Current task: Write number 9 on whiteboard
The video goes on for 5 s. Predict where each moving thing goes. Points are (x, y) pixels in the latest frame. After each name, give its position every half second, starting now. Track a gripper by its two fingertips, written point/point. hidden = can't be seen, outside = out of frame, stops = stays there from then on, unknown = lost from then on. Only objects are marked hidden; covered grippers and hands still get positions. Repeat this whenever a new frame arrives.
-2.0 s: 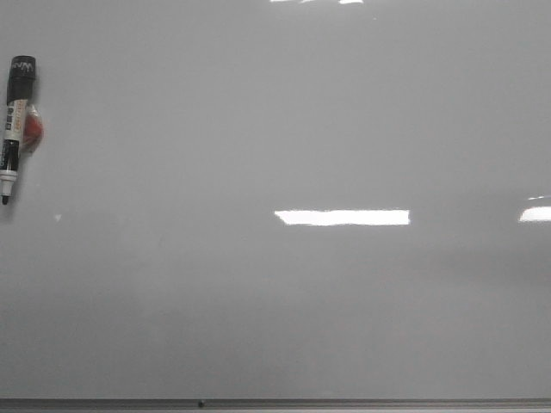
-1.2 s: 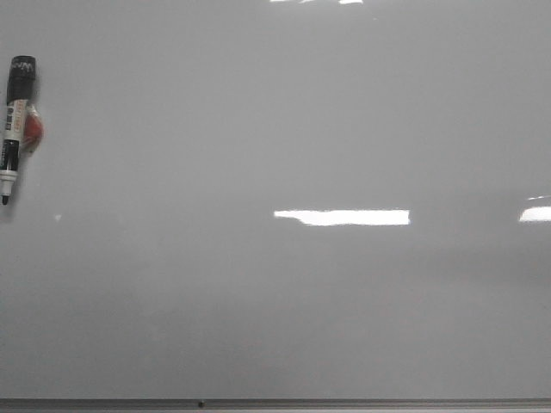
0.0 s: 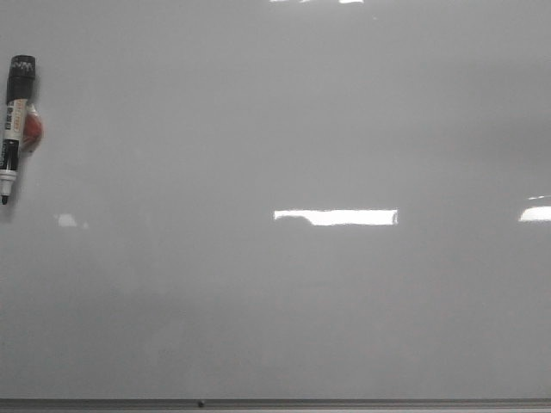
black whiteboard marker with red magnet: (15, 126) (15, 126) (15, 126) (15, 126) (15, 126) (13, 107) (5, 51) (39, 63) (152, 87) (201, 96) (206, 95)
left gripper: outside outside outside outside (28, 151)/(5, 153) (45, 169)/(12, 163) outside (18, 122)/(8, 103) (104, 169)/(105, 134) (139, 194)/(143, 153) (136, 182)/(143, 142)
right gripper: outside outside outside outside outside outside outside outside outside (380, 97)/(314, 48) (270, 111)/(215, 66)

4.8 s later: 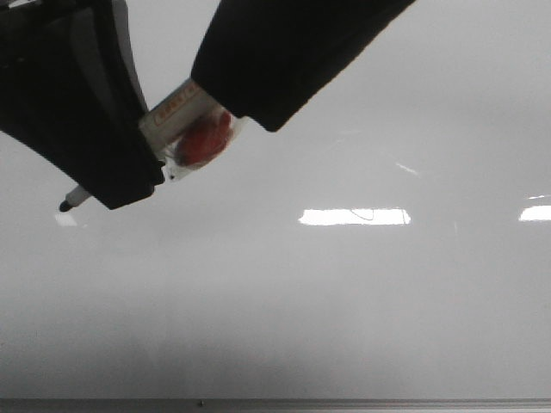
black whiteboard marker with red magnet: (201, 96) (217, 92) (240, 85) (292, 68) (344, 51) (371, 69) (391, 61) (397, 135) (417, 116) (416, 91) (358, 53)
left gripper: (139, 194)/(143, 153) (129, 157)/(144, 120) (112, 119)/(135, 86) (72, 80)/(87, 55) (32, 41)/(39, 23) (7, 17)/(10, 3) (7, 17)/(10, 3) (8, 17)/(12, 3) (132, 29)/(144, 13) (263, 91)/(281, 55) (291, 105)/(294, 72)
right gripper: (263, 117)/(207, 71) (283, 101)/(233, 57) (307, 84)/(263, 44) (345, 68)/(312, 35) (382, 51)/(362, 25) (401, 68)/(387, 46) (422, 63)/(407, 40) (431, 152)/(419, 126) (493, 134)/(472, 92) (512, 110)/(486, 58) (513, 100)/(486, 45)

